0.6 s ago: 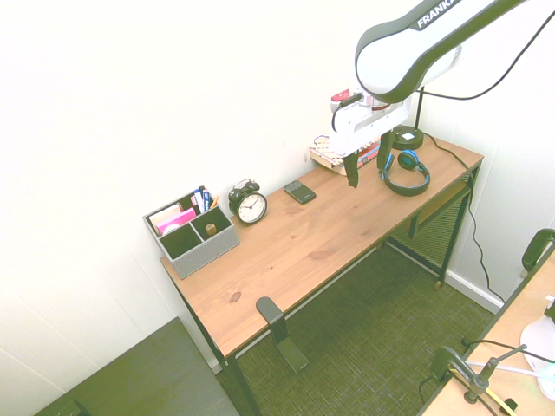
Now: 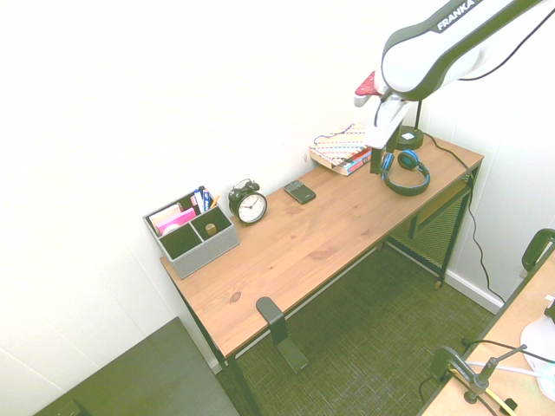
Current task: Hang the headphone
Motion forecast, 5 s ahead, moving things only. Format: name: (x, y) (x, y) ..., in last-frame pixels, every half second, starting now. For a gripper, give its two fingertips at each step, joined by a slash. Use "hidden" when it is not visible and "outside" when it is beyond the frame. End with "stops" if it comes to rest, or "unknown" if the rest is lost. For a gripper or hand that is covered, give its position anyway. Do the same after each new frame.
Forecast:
black and blue headphones: (405, 172) (405, 172) (405, 172) (405, 172) (406, 173) (408, 173) (400, 171) (387, 175) (369, 211) (352, 260) (336, 299)
gripper: (375, 173)/(391, 152) (389, 183)/(400, 160) (404, 192)/(409, 169) (401, 195)/(407, 172) (402, 193)/(405, 178) (401, 187)/(403, 182) (393, 171)/(396, 167) (379, 168)/(382, 163) (355, 205)/(360, 199) (334, 257)/(341, 251) (316, 300)/(323, 294)

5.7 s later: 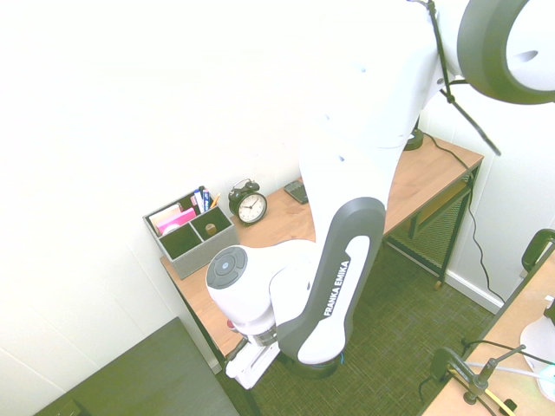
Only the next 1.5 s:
black and blue headphones: (314, 356) (311, 361) (292, 373) (294, 367)
gripper: (290, 362)/(296, 357) (285, 368)/(293, 361) (271, 368)/(298, 341) (246, 304)/(273, 279)

